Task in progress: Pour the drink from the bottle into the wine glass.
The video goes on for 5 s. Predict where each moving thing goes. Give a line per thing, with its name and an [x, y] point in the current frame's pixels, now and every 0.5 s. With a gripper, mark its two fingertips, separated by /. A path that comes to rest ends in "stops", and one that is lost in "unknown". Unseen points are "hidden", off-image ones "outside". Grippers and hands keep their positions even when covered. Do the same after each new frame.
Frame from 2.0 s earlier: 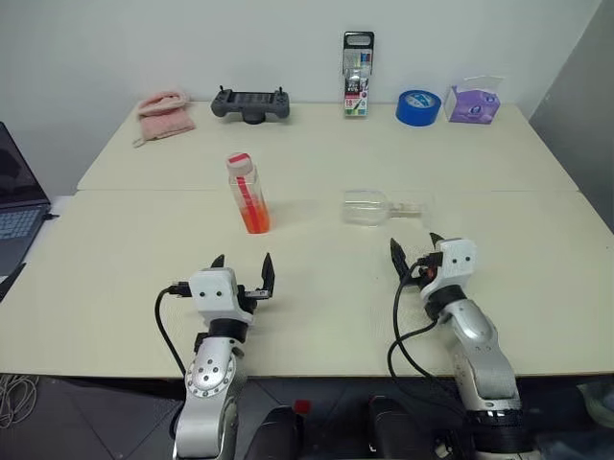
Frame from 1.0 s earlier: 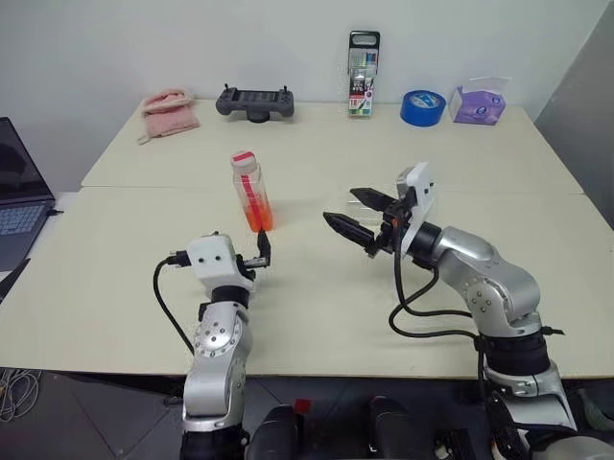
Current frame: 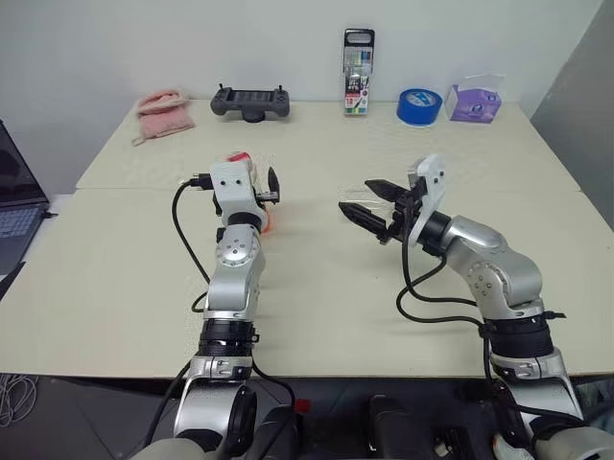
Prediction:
clear bottle with orange drink: [249, 195] [249, 195] [253, 192] [326, 226] [330, 232] [345, 244] [354, 246] [348, 231] [346, 224] stops
white bottle cap with red stripe: [239, 162] [239, 162] [243, 156] [326, 190] [330, 195] [351, 208] [361, 210] [351, 194] [349, 186] [350, 185] [354, 184]
left gripper: [227, 169]/[271, 167] [228, 170]/[271, 168] [232, 170]/[263, 167] [312, 199]/[341, 223] [318, 204]/[350, 223] [337, 215]/[371, 237] [347, 216]/[381, 243] [336, 202]/[369, 227] [334, 196]/[366, 221] [335, 195]/[368, 220] [338, 195]/[372, 218]
right gripper: [338, 203]/[365, 182] [341, 206]/[367, 187] [351, 195]/[381, 171] [323, 215]/[346, 180] [320, 207]/[337, 182] [337, 217]/[344, 192] [355, 228]/[353, 191] [338, 215]/[352, 172] [322, 200]/[353, 168] [327, 193]/[357, 169] [334, 196]/[355, 172]

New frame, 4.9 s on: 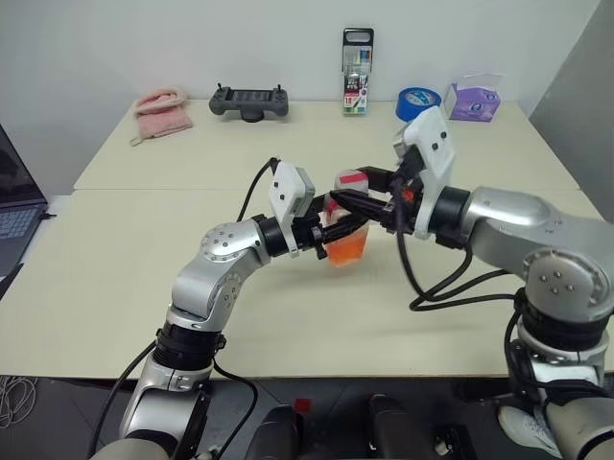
clear bottle with orange drink: [347, 221] [358, 228] [352, 225] [349, 222] [347, 221] [348, 222] [353, 222] [356, 216] stops
white bottle cap with red stripe: [351, 183] [366, 190] [358, 187] [355, 184] [353, 183] [354, 184] [360, 185] [361, 178] [362, 178] stops
left gripper: [335, 195]/[368, 218] [349, 199]/[386, 222] [342, 198]/[378, 218] [337, 194]/[370, 216] [336, 194]/[369, 215] [337, 195]/[372, 214] [343, 196]/[379, 214] [343, 191]/[381, 207] [344, 191]/[382, 208] [345, 192]/[382, 211] [345, 194]/[382, 214]
right gripper: [329, 193]/[356, 170] [353, 210]/[350, 181] [357, 211]/[349, 165] [339, 207]/[358, 160] [333, 191]/[367, 162] [336, 188]/[361, 165] [347, 193]/[355, 167] [351, 198]/[346, 153] [345, 193]/[350, 148] [335, 186]/[356, 146] [326, 184]/[359, 147]

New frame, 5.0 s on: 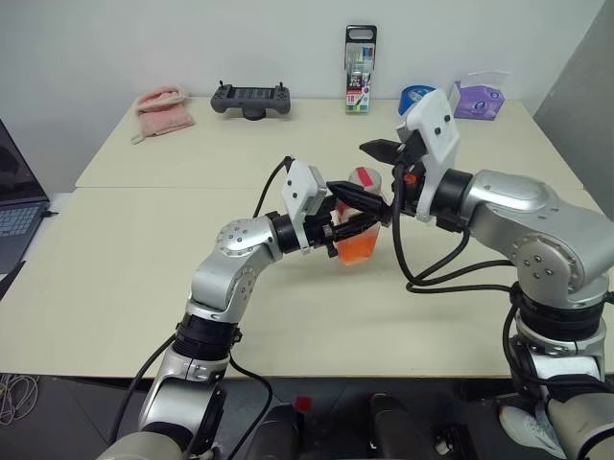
clear bottle with orange drink: [359, 219] [359, 219] [359, 219] [359, 219] [363, 221] [368, 222] [362, 219] [357, 217] [346, 210] [246, 191] [214, 194]
white bottle cap with red stripe: [365, 181] [365, 181] [365, 182] [366, 182] [370, 184] [397, 190] [439, 196] [482, 202] [470, 255] hidden hidden
left gripper: [345, 194]/[382, 214] [346, 194]/[382, 214] [347, 194]/[383, 215] [347, 194]/[383, 214] [351, 195]/[388, 215] [357, 196]/[395, 219] [351, 194]/[388, 215] [344, 192]/[382, 211] [333, 186]/[371, 203] [228, 169]/[262, 174] [194, 173]/[228, 173]
right gripper: [326, 184]/[359, 147] [337, 189]/[369, 154] [345, 199]/[375, 163] [347, 195]/[375, 166] [352, 191]/[375, 168] [381, 198]/[398, 176] [423, 201]/[440, 186] [465, 203]/[483, 195] [455, 247]/[488, 238] [332, 242]/[357, 210] [291, 228]/[318, 194]

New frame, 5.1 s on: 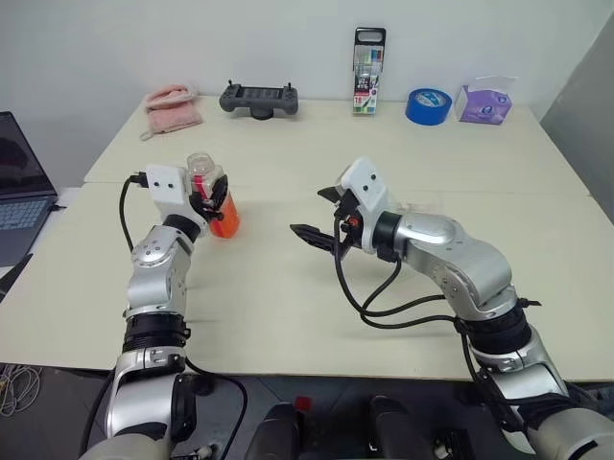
clear wine glass: [383, 208] [383, 208] [383, 208] [383, 208] [383, 208] [378, 206] [344, 186] [332, 201] [339, 215] stops
left gripper: [193, 174]/[226, 174] [188, 192]/[230, 193] [220, 247]/[257, 259] [288, 264]/[319, 286] [310, 268]/[338, 293] [300, 260]/[330, 285] [246, 239]/[283, 257] [242, 243]/[279, 260] [242, 243]/[279, 261] [241, 243]/[277, 260] [212, 234]/[254, 245]
right gripper: [290, 226]/[317, 193] [306, 225]/[332, 192] [370, 228]/[394, 195] [392, 229]/[410, 194] [392, 221]/[401, 201] [392, 216]/[397, 203] [338, 206]/[350, 202] [326, 217]/[339, 215] [330, 233]/[344, 229] [310, 264]/[339, 243] [330, 258]/[354, 230]

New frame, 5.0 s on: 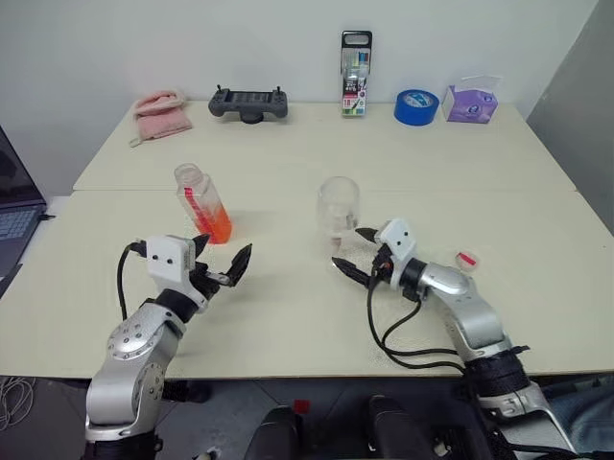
clear bottle with orange drink: [207, 202] [207, 202] [207, 202] [212, 192] [223, 166] [278, 146] [296, 149] [306, 142] stops
left gripper: [210, 234]/[252, 243] [175, 222]/[222, 227] [172, 191]/[220, 195] [188, 169]/[231, 173] [207, 145]/[241, 149] [285, 128]/[307, 150] [317, 129]/[320, 159] [333, 127]/[325, 158] [335, 129]/[325, 160] stops
right gripper: [331, 258]/[355, 229] [379, 249]/[392, 207] [388, 214]/[395, 162] [389, 223]/[399, 175] [402, 235]/[418, 195] [399, 234]/[418, 192] [398, 231]/[417, 189] stops

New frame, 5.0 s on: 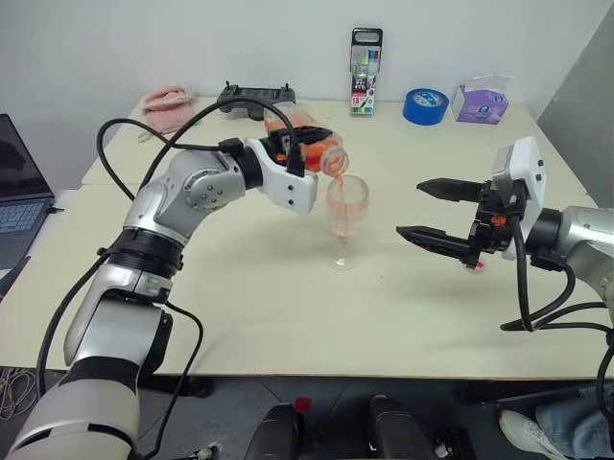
clear bottle with orange drink: [305, 138] [308, 134] [309, 133] [308, 132] [309, 131] [306, 134] [272, 155] [228, 190] [216, 199] stops
left gripper: [334, 132]/[321, 161] [337, 130]/[323, 158] [338, 130]/[324, 158] [338, 129]/[323, 157] [338, 128]/[324, 157] [333, 117]/[327, 153] [280, 131]/[292, 157] [212, 169]/[241, 174] [193, 191]/[233, 193] [176, 196]/[220, 201] [209, 163]/[250, 187]
right gripper: [395, 229]/[416, 186] [394, 231]/[415, 188] [395, 230]/[416, 188] [396, 229]/[416, 188] [397, 229]/[418, 187] [398, 227]/[419, 187] [376, 209]/[398, 166] [343, 189]/[365, 141] [340, 189]/[361, 140] [354, 193]/[374, 144] [408, 197]/[424, 162]

